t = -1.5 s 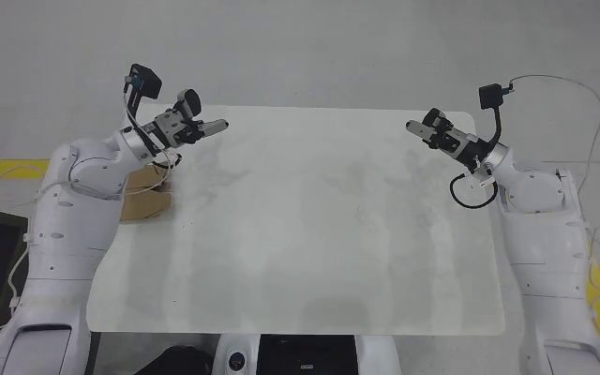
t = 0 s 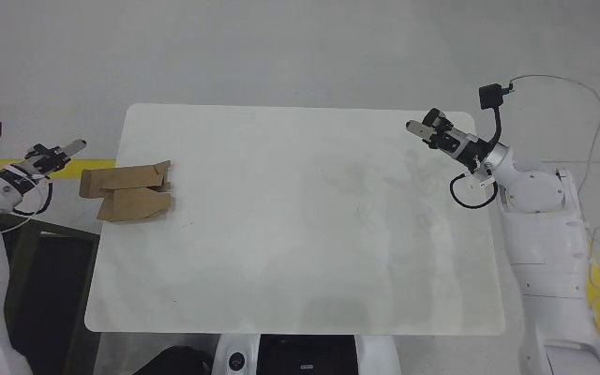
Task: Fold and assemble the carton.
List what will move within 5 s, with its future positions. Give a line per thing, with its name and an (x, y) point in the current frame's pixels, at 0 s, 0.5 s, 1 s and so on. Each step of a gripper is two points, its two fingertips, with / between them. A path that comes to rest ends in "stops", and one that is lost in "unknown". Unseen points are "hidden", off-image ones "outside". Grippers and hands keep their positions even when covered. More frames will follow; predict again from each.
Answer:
brown cardboard carton: (131, 190) (134, 190) (136, 189) (139, 174) (141, 139) (164, 109) (212, 93) (266, 98) (296, 122) (306, 151) (310, 162)
robot's left gripper: (49, 152)/(84, 141) (62, 188)/(97, 175) (80, 190)/(101, 177) (87, 166)/(87, 165) (83, 123)/(83, 123) (114, 87)/(114, 87) (164, 58)/(164, 58) (223, 56)/(223, 56) (265, 86)/(265, 86) (280, 111)/(280, 112) (282, 118)/(282, 118)
robot's right gripper: (407, 126)/(420, 116) (407, 126)/(420, 116) (407, 126)/(420, 116) (407, 126)/(420, 116) (407, 126)/(420, 116) (407, 126)/(420, 116) (407, 126)/(420, 116) (407, 126)/(420, 116) (407, 126)/(420, 116) (390, 146)/(397, 134) (350, 178)/(353, 161)

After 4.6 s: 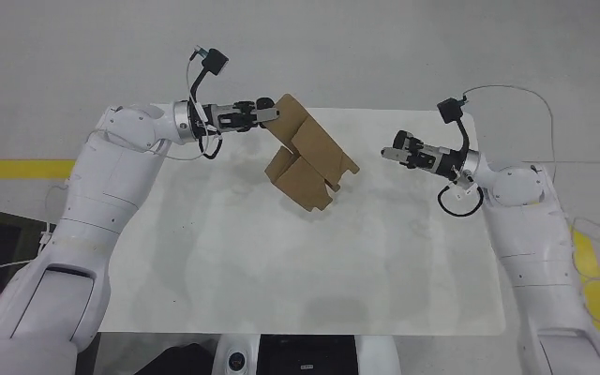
brown cardboard carton: (308, 157) (310, 162) (310, 162) (309, 157) (322, 129) (324, 124) (322, 127) (320, 127) (316, 127) (314, 128) (313, 136)
robot's left gripper: (280, 113)/(280, 113) (283, 118)/(283, 118) (282, 116)/(282, 116) (269, 97)/(268, 100) (247, 88)/(240, 99) (269, 123)/(262, 140) (286, 149)/(282, 167) (279, 153)/(281, 168) (288, 152)/(292, 155) (302, 150)/(302, 150) (296, 150)/(296, 150)
robot's right gripper: (383, 154)/(389, 140) (347, 181)/(348, 164) (334, 183)/(334, 177) (334, 177)/(333, 177) (347, 151)/(346, 151) (340, 148)/(340, 149) (340, 150)/(340, 150) (341, 149)/(341, 150) (336, 151)/(335, 151) (333, 151)/(333, 151) (363, 152)/(354, 149)

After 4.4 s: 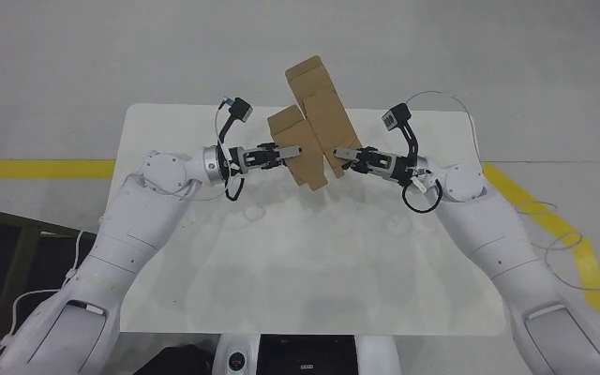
brown cardboard carton: (314, 127) (313, 135) (316, 157) (328, 193) (333, 205) (334, 204) (344, 185) (343, 162) (341, 159) (338, 156) (333, 163)
robot's left gripper: (301, 150)/(302, 150) (295, 146)/(295, 146) (296, 172)/(296, 172) (305, 208)/(305, 208) (310, 218)/(310, 218) (309, 214)/(309, 214) (287, 158)/(287, 165) (291, 157)/(295, 159) (297, 165)/(304, 168) (308, 167)/(312, 167) (308, 162)/(308, 162)
robot's right gripper: (333, 152)/(333, 152) (356, 147)/(348, 148) (374, 160)/(366, 157) (361, 187)/(351, 183) (356, 197)/(349, 193) (347, 198)/(347, 198) (361, 177)/(360, 177) (360, 154)/(360, 155) (355, 145)/(355, 146) (351, 148)/(351, 148) (363, 146)/(354, 150)

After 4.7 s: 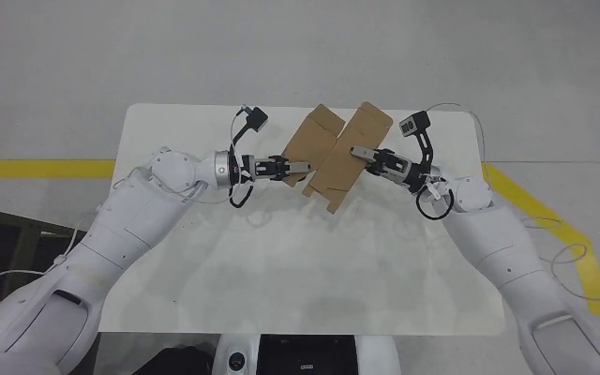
brown cardboard carton: (337, 155) (331, 168) (324, 181) (320, 193) (326, 202) (325, 204) (324, 207) (322, 207) (317, 203) (317, 206) (321, 197)
robot's left gripper: (311, 167)/(311, 167) (299, 169)/(299, 169) (292, 189)/(293, 189) (291, 195)/(291, 195) (298, 205)/(298, 205) (297, 202)/(297, 202) (295, 209)/(295, 209) (297, 210)/(297, 210) (295, 206)/(295, 206) (295, 208)/(295, 208) (291, 197)/(295, 203)
robot's right gripper: (350, 150)/(349, 150) (381, 150)/(367, 152) (379, 173)/(372, 166) (382, 173)/(372, 167) (382, 173)/(372, 167) (380, 173)/(371, 168) (367, 189)/(360, 186) (358, 199)/(351, 196) (355, 205)/(350, 200) (346, 205)/(346, 205) (350, 200)/(350, 200)

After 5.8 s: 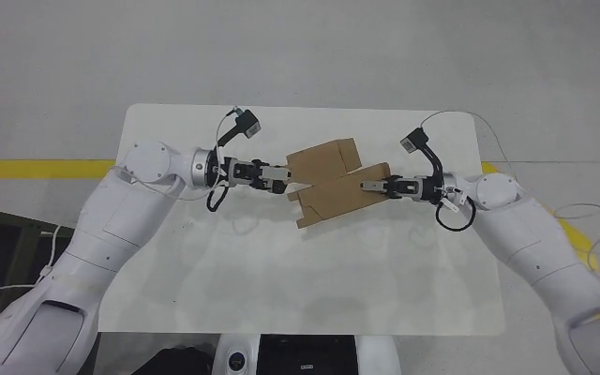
brown cardboard carton: (334, 181) (332, 184) (325, 187) (323, 187) (323, 186) (323, 185) (317, 181) (314, 189) (320, 198) (320, 199) (325, 196)
robot's left gripper: (288, 181)/(289, 174) (288, 177)/(288, 168) (291, 180)/(291, 165) (292, 180)/(293, 164) (293, 179)/(296, 173) (295, 176)/(295, 176) (292, 171)/(293, 171) (296, 181)/(296, 181) (304, 190)/(304, 190) stops
robot's right gripper: (360, 185)/(360, 185) (357, 188)/(357, 188) (351, 191)/(351, 191) (349, 192)/(349, 192) (350, 190)/(350, 190) (351, 190)/(351, 190) (361, 187)/(361, 185) (381, 178)/(367, 169) (353, 191)/(338, 184) (347, 184)/(329, 183) (337, 182)/(325, 184)

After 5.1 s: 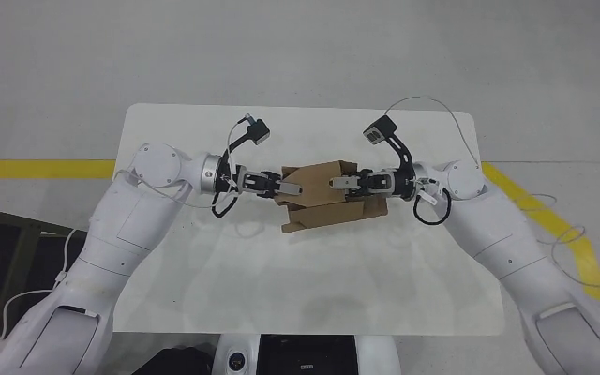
robot's left gripper: (302, 191)/(302, 191) (305, 192)/(305, 192) (300, 187)/(302, 186) (296, 187)/(288, 175) (303, 185)/(292, 171) (308, 182)/(308, 183) (299, 173)/(295, 171) (291, 173)/(290, 169) (295, 171)/(293, 166) (292, 167)/(291, 162) (289, 163)/(288, 162)
robot's right gripper: (333, 183)/(323, 185) (320, 187)/(319, 187) (318, 187)/(318, 187) (316, 184)/(316, 184) (312, 183)/(312, 183) (310, 185)/(310, 185) (321, 177)/(321, 177) (319, 186)/(319, 186) (306, 201)/(306, 201) (304, 196)/(304, 196) (317, 168)/(317, 168)

